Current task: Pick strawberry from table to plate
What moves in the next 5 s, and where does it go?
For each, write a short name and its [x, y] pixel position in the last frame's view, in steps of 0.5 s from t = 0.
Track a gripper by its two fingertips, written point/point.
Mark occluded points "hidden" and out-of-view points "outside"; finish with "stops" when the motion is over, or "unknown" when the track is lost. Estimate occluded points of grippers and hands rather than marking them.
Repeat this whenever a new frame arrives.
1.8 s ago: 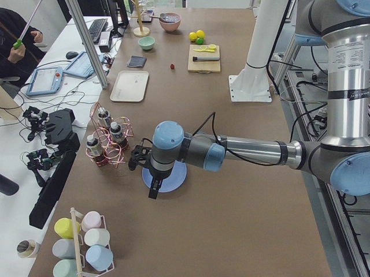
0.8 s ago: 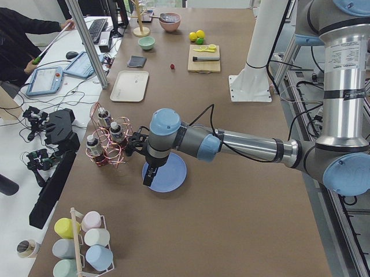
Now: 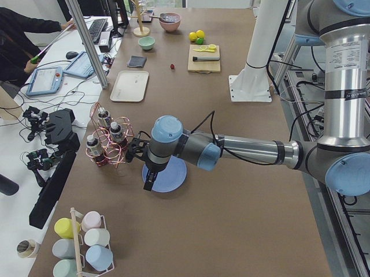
blue plate: [165, 173] [165, 173] [165, 173] [165, 173] [165, 172] [165, 170] [166, 168] [167, 158] [167, 126] [167, 94] [175, 85]
left gripper: [146, 189]/[150, 190] [149, 194]/[153, 195] [151, 197]/[155, 198] [150, 197]/[154, 198] [150, 197]/[153, 198] [152, 196]/[155, 197] [153, 195]/[157, 196] [156, 184]/[159, 185] [160, 151]/[162, 151] [164, 118]/[166, 118] [176, 103]/[179, 103]
right gripper: outside outside outside outside [175, 11]/[176, 9] [175, 12]/[176, 10] [175, 13]/[175, 11] [174, 16]/[175, 14] [173, 24]/[173, 22] [172, 32]/[172, 30] [173, 44]/[173, 42]

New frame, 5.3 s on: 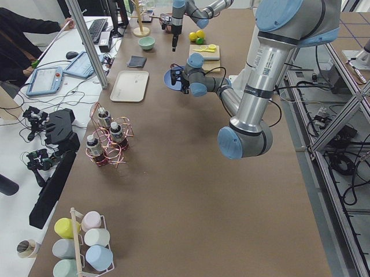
blue plate: [180, 80] [184, 82] [189, 85] stops
red strawberry: [172, 66] [172, 66] [172, 66] [172, 66] [172, 66] [172, 64] [174, 65] [180, 72] [187, 78] [191, 84] [191, 87]
left gripper: [184, 93]/[187, 93] [187, 94]/[190, 95] [191, 96]/[194, 97] [185, 98]/[189, 99] [178, 100]/[181, 101] [172, 100]/[176, 101] [168, 106]/[172, 106] [166, 119]/[170, 120] [164, 133]/[167, 133] [162, 142]/[165, 143] [161, 146]/[165, 147]
right gripper: [174, 51]/[174, 49] [172, 56]/[172, 54] [170, 61]/[170, 58] [170, 65]/[170, 62] [171, 68]/[171, 66] [171, 66]/[171, 63] [173, 67]/[173, 64] [180, 73]/[180, 71] [186, 80]/[187, 77] [191, 85]/[191, 83] [190, 83]/[190, 81]

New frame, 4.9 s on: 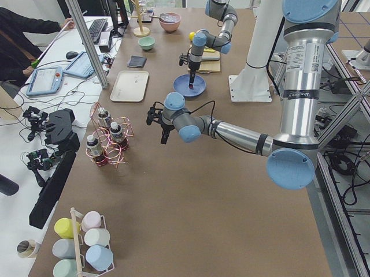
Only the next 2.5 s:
left gripper: [162, 143]/[165, 144] [158, 156]/[162, 157] [154, 169]/[158, 170] [152, 185]/[157, 186] [155, 199]/[159, 201] [157, 204]/[162, 206]
right gripper: [191, 88]/[191, 86] [186, 62]/[187, 59] [182, 35]/[182, 33] [179, 21]/[179, 19] outside outside

